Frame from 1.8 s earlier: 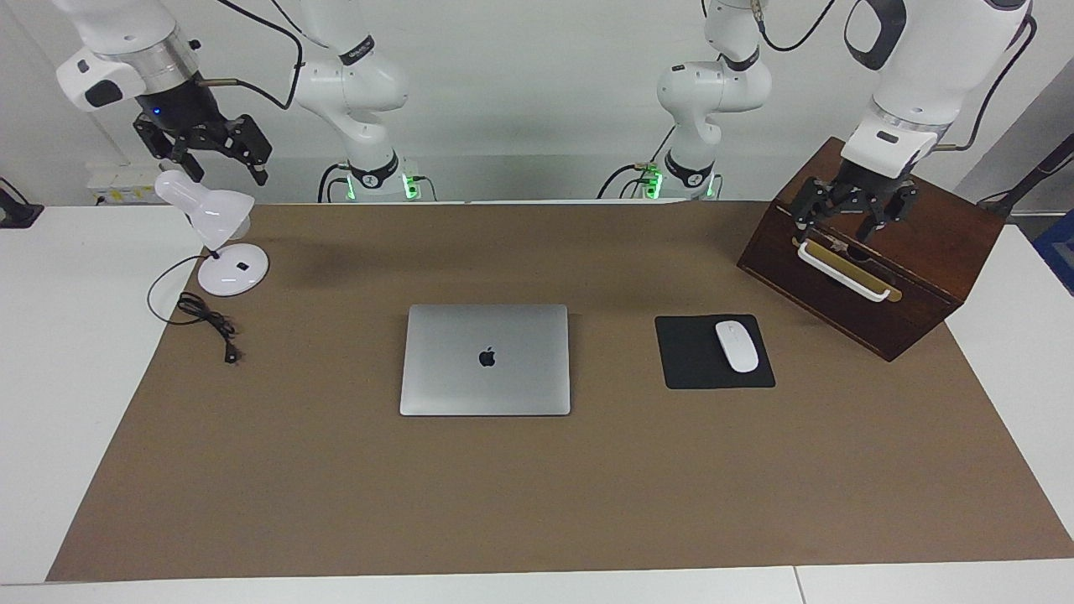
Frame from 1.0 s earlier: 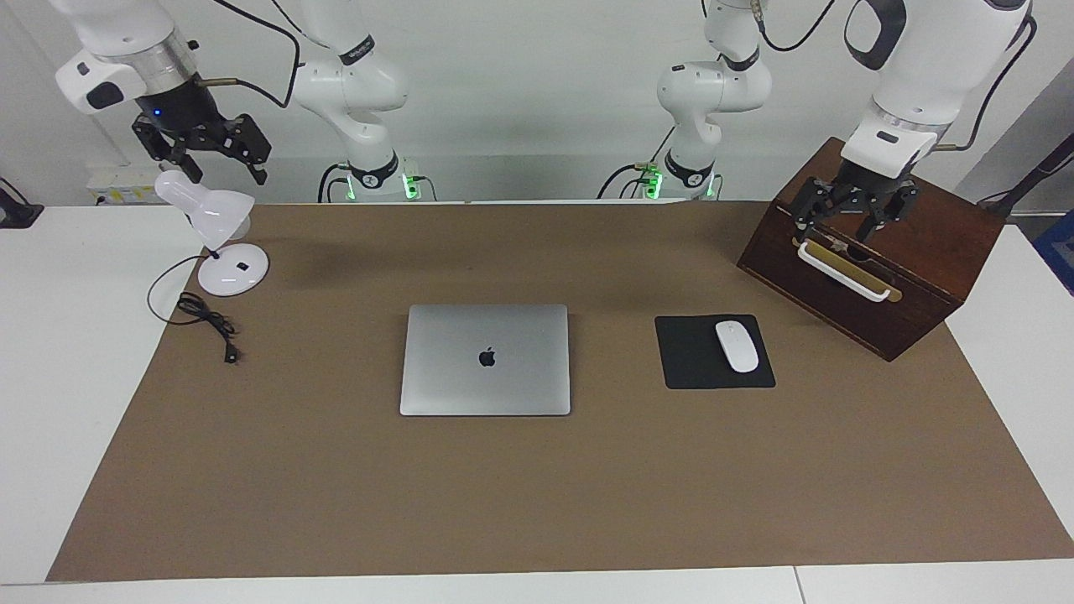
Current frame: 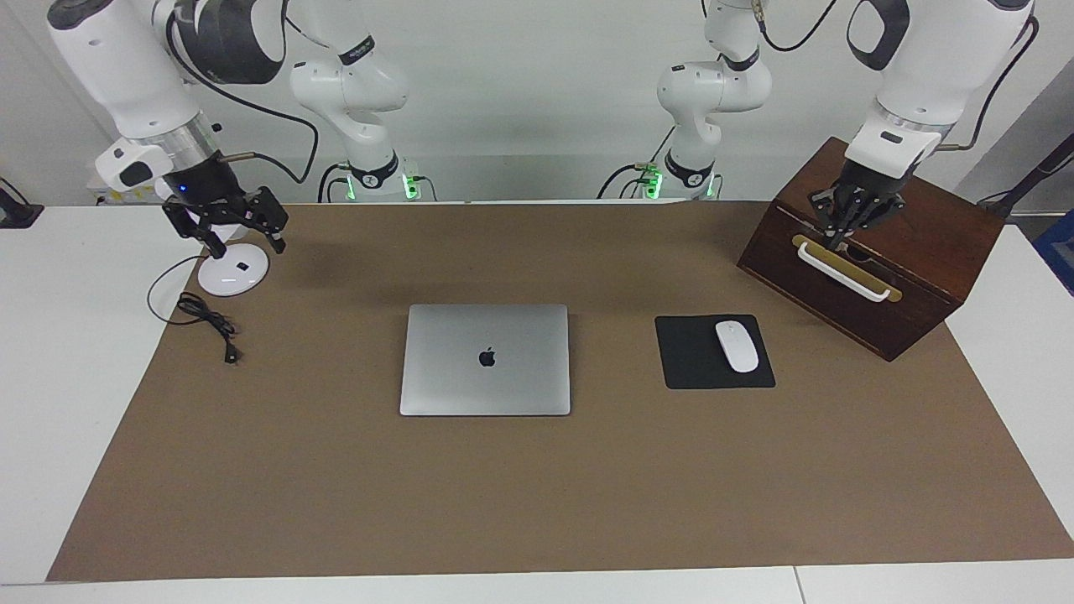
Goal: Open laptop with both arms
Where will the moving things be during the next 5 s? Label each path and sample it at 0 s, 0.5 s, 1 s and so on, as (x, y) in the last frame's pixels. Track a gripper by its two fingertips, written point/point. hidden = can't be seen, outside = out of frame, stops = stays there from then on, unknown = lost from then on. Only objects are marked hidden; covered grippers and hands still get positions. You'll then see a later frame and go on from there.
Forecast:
robot's left gripper: (831, 245)/(831, 245) (815, 266)/(816, 266) (755, 280)/(756, 280) (693, 285)/(693, 285) (625, 293)/(626, 294) (590, 297)/(590, 297) (577, 308)/(577, 308) (568, 321)/(569, 322) (565, 330)/(566, 330) stops
robot's right gripper: (236, 265)/(289, 261) (282, 278)/(322, 275) (338, 293)/(365, 292) (403, 289)/(423, 290) (445, 276)/(463, 280) (451, 278)/(470, 284) (447, 293)/(466, 300) (447, 304)/(467, 311) (451, 307)/(470, 314) (457, 313)/(476, 320) (465, 320)/(485, 325)

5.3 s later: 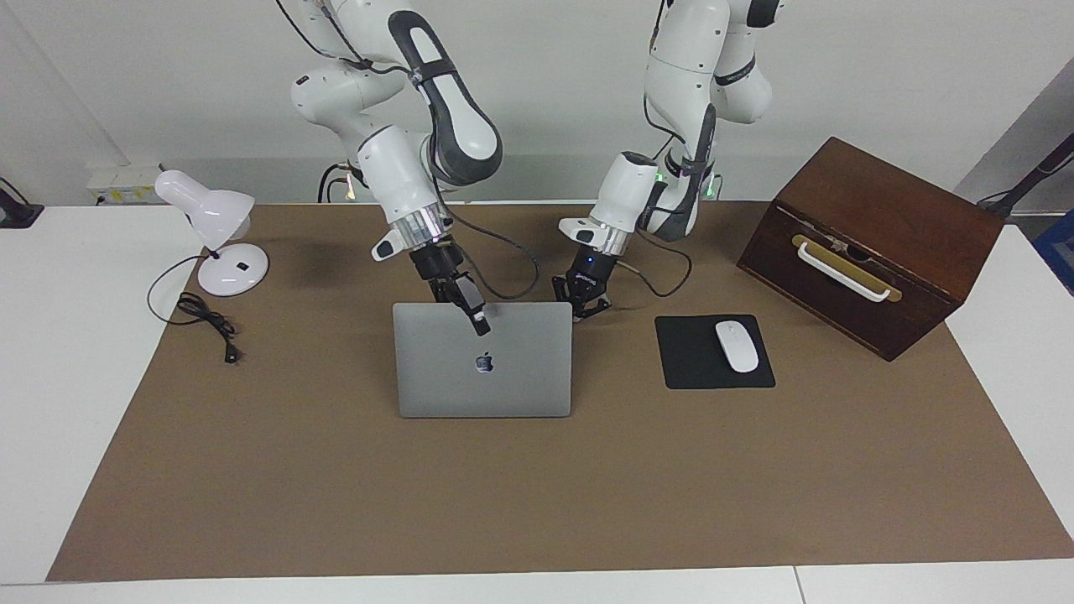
robot's left gripper: (565, 331)/(565, 331) (565, 331)/(565, 331) (565, 331)/(565, 331) (565, 331)/(565, 331) (565, 331)/(565, 331) (565, 331)/(565, 331) (565, 331)/(565, 332) (572, 331)/(573, 331) (600, 319)/(600, 319) (630, 308)/(630, 308) (694, 278)/(695, 278)
robot's right gripper: (465, 328)/(484, 332) (457, 353)/(476, 355) (444, 365)/(462, 366) (443, 369)/(461, 369) (465, 363)/(483, 356) (455, 315)/(488, 269) (286, 343)/(350, 319) (247, 249)/(313, 245) (245, 221)/(303, 226) (210, 213)/(271, 214) (197, 213)/(260, 213)

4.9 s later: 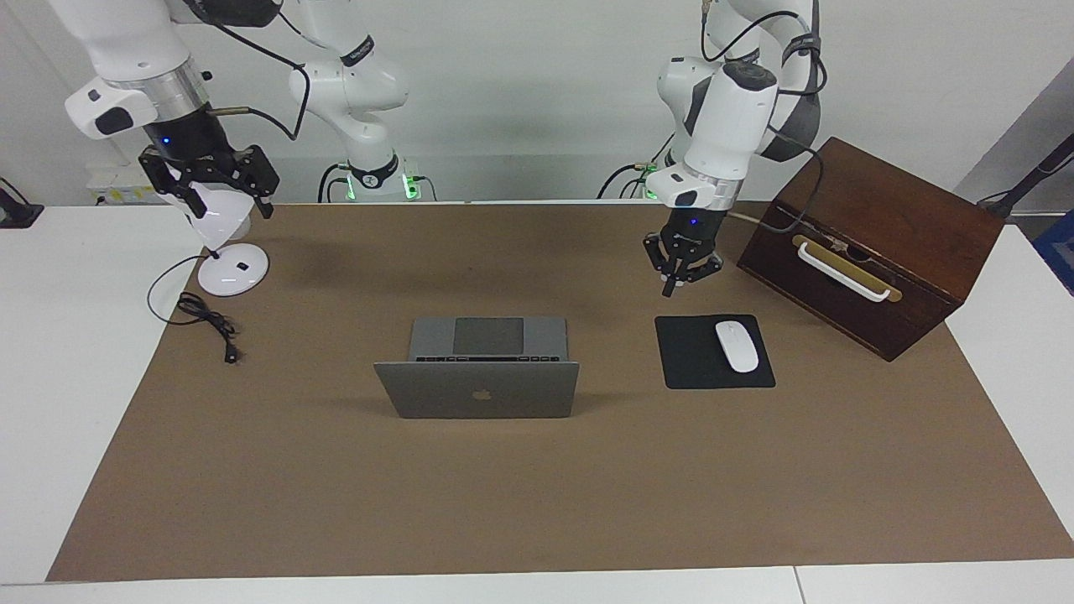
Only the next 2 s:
robot's left gripper: (677, 290)/(677, 290) (738, 257)/(738, 257) (774, 242)/(800, 244) (805, 233)/(856, 231) (815, 210)/(869, 207)

